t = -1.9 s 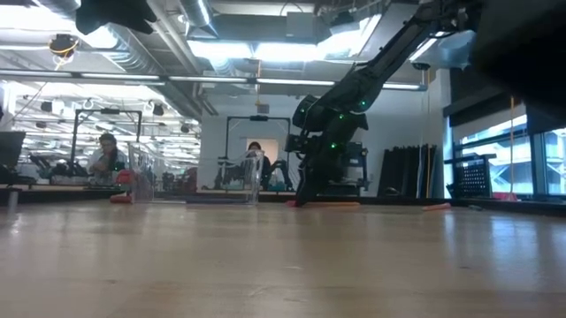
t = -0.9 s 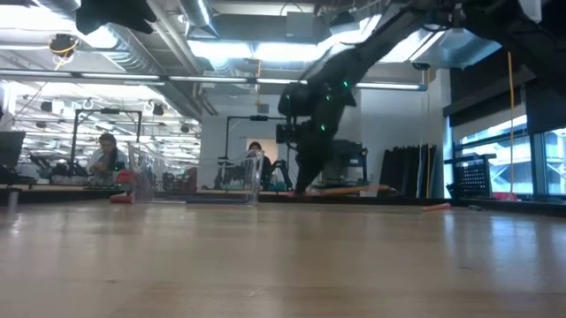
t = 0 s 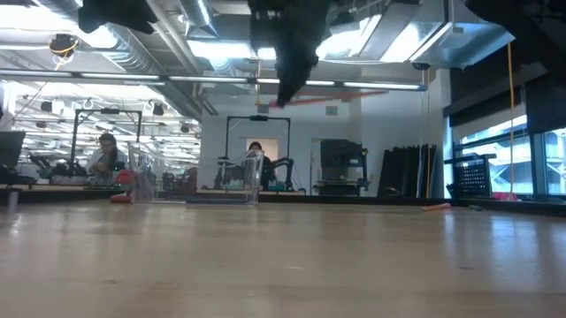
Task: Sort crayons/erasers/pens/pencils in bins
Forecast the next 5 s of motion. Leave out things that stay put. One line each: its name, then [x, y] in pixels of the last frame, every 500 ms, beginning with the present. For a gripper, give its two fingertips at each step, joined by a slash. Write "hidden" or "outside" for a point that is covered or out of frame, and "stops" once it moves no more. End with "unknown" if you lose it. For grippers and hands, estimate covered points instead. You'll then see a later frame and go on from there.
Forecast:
orange pencil with pink eraser: [329, 98] [375, 23] hidden hidden hidden hidden hidden hidden hidden hidden hidden
robot's left gripper: [154, 31]/[157, 23] [151, 22]/[148, 14] outside outside outside outside outside outside outside outside [222, 24]/[223, 19]
robot's right gripper: [282, 107]/[282, 108] [315, 38]/[315, 41] outside outside outside outside outside outside outside outside/[358, 6] [405, 82]/[418, 82]

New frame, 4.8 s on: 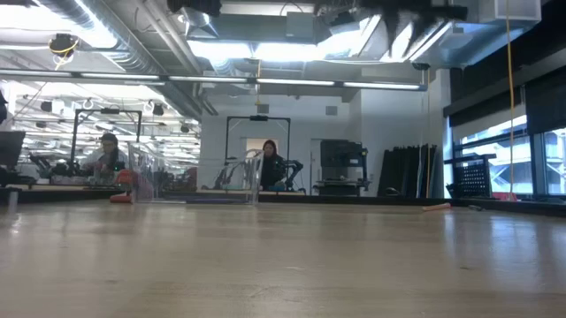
orange pencil with pink eraser: [437, 207] [437, 207] [437, 207] [437, 207] [437, 207] [437, 207] [437, 207] [440, 207] [435, 208] [413, 193] [398, 170]
robot's left gripper: [219, 15]/[220, 8] [251, 35]/[253, 31] [264, 65]/[265, 63] [269, 64]/[269, 61] stops
robot's right gripper: [387, 56]/[400, 57] [415, 123]/[428, 121] [403, 154]/[416, 155] [420, 174]/[434, 175] [417, 199]/[429, 203] [426, 207]/[439, 210] [428, 205]/[441, 208] [431, 211]/[438, 213] [432, 212]/[434, 212] [412, 193]/[414, 193] [406, 171]/[408, 172]

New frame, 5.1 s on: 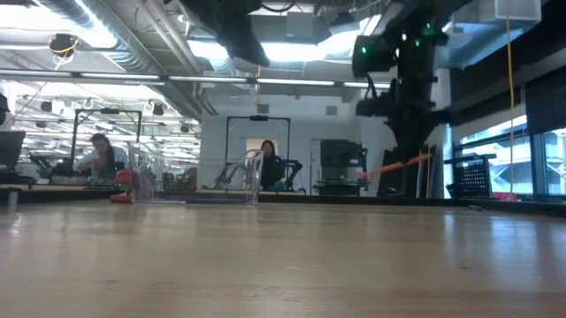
orange pencil with pink eraser: [396, 165] [399, 119] [473, 95] [543, 89] [528, 135] [512, 182] [500, 219] [500, 219] [500, 219] [496, 212] [504, 131]
robot's left gripper: [268, 65]/[268, 62] [249, 61]/[248, 58] [238, 31]/[236, 26] [235, 21]/[232, 14] [238, 14]/[235, 6] [238, 6]/outside [243, 1]/outside outside stops
robot's right gripper: [404, 164]/[406, 164] [415, 115]/[416, 115] [447, 53]/[447, 54] [478, 22]/[477, 22] [477, 29]/[477, 30] [510, 69]/[505, 75] [562, 168]/[556, 167] outside outside outside outside

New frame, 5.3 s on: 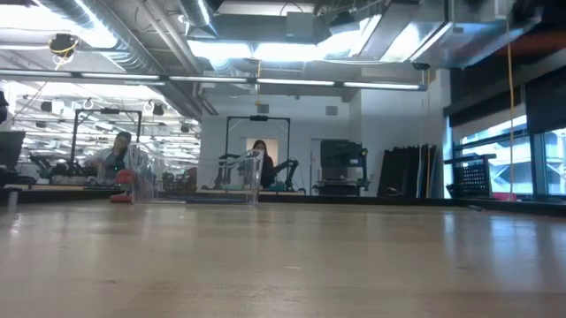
robot's left gripper: outside outside outside outside outside outside outside outside outside [247, 0]/outside [255, 1]/outside
robot's right gripper: outside outside outside outside outside outside outside outside [394, 32]/[403, 35] [421, 96]/[430, 95] [427, 129]/[435, 128]

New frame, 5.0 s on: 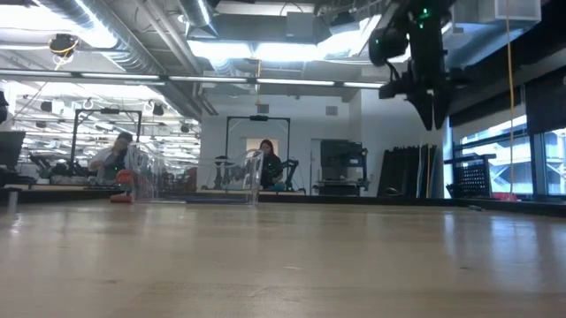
dark pen: [475, 208] [475, 208] [475, 208] [475, 208] [475, 208] [468, 208] [425, 172] [382, 136] [339, 100] [261, 98] [220, 127]
robot's left gripper: [255, 1]/outside [255, 11]/[255, 6] [255, 12]/[255, 7] [253, 17]/[254, 12] [253, 18]/[254, 13] [253, 18]/[254, 13] [253, 18]/[254, 13] [253, 18]/[254, 13] [242, 33]/[243, 29] [201, 68]/[203, 66] [185, 76]/[187, 74]
robot's right gripper: [427, 129]/[435, 128] [448, 154]/[456, 152] [458, 188]/[475, 185] [463, 202]/[480, 200] [461, 211]/[478, 211] [465, 211]/[467, 211] [460, 208]/[462, 208] [426, 175]/[428, 175] [346, 104]/[347, 105] [266, 95]/[267, 95] [225, 134]/[226, 134]

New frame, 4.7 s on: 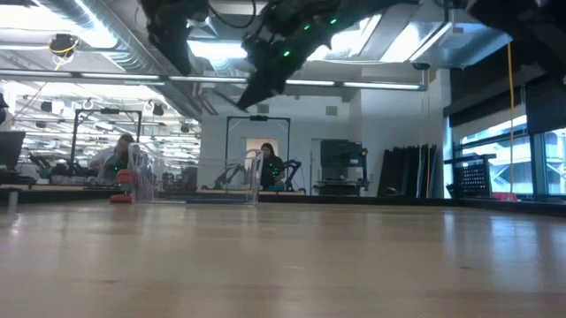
dark pen: [231, 101] [213, 145] [208, 172] [203, 200] stops
robot's left gripper: [185, 75]/[187, 74] [184, 76]/[187, 74] [184, 76]/[187, 74] [184, 76]/[187, 74] [166, 79]/[167, 77] [137, 49]/[137, 49] outside outside outside outside [149, 37]/[149, 37]
robot's right gripper: [240, 105]/[240, 106] [223, 147]/[223, 147] [219, 147]/[220, 146] [229, 138]/[231, 136] [269, 96]/[269, 96] [330, 32]/[331, 32] [382, 13]/[382, 13] outside [436, 5]/[436, 5] outside [442, 43]/[442, 43]

